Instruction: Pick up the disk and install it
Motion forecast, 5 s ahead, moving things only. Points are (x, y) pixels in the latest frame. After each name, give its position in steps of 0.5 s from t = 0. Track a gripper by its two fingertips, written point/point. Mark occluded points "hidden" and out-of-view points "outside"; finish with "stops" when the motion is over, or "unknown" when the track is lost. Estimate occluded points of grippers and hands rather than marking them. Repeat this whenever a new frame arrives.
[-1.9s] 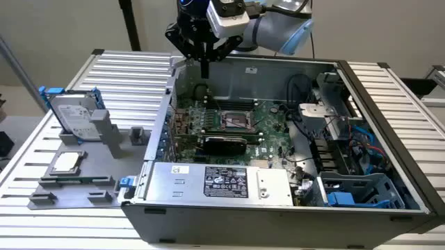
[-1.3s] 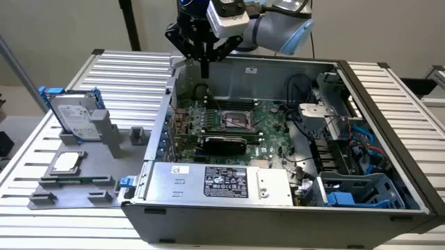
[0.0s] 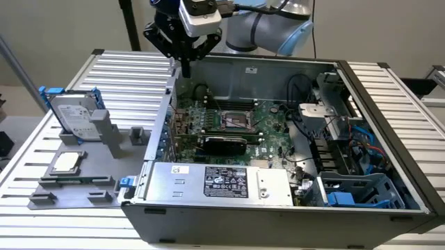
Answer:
gripper: (193, 75)/(193, 75) (181, 74)/(181, 74) (169, 74)/(169, 74) (157, 74)/(157, 74) (145, 74)/(145, 74) (134, 74)/(134, 74) (122, 74)/(122, 74) (110, 74)/(110, 74) (98, 75)/(98, 75) (87, 75)/(87, 75) (75, 76)/(75, 76)

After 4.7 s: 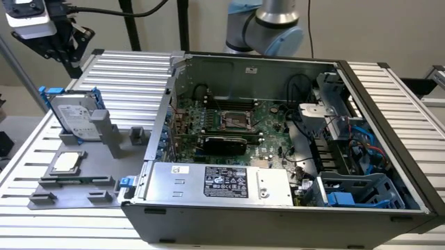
gripper: (82, 75)/(82, 75) (71, 76)/(71, 76) (60, 78)/(60, 78) (51, 79)/(51, 79) stops

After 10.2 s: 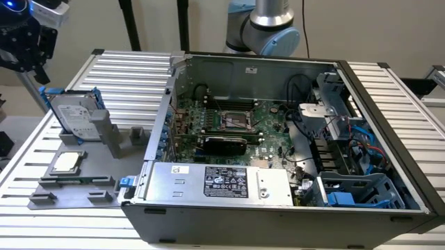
gripper: (46, 82)/(46, 82) (46, 82)/(46, 82) (46, 82)/(46, 82) (46, 82)/(46, 82) (46, 82)/(46, 82) (46, 82)/(46, 82) (51, 82)/(51, 82) (53, 83)/(53, 83) (55, 82)/(55, 82) (61, 65)/(42, 91) (60, 66)/(41, 92)

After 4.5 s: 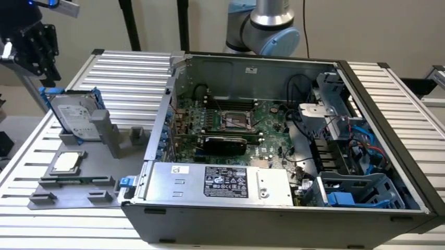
gripper: (61, 65)/(42, 91) (60, 66)/(41, 92) (62, 70)/(43, 95) (63, 73)/(45, 99) (65, 77)/(47, 102) (66, 80)/(49, 106) (68, 84)/(51, 109) (69, 87)/(53, 113) (70, 90)/(55, 116) stops

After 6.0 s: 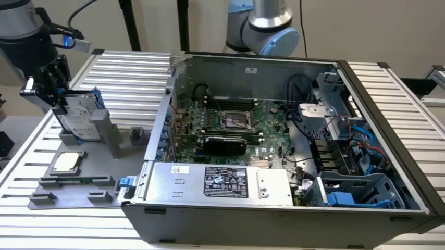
gripper: (66, 108)/(66, 108) (66, 108)/(66, 108) (66, 108)/(66, 108) (66, 109)/(66, 109) (65, 110)/(65, 110) (65, 110)/(65, 110) (65, 110)/(65, 110) (65, 110)/(65, 110) (64, 110)/(64, 110) (63, 107)/(63, 107) (59, 100)/(59, 100)

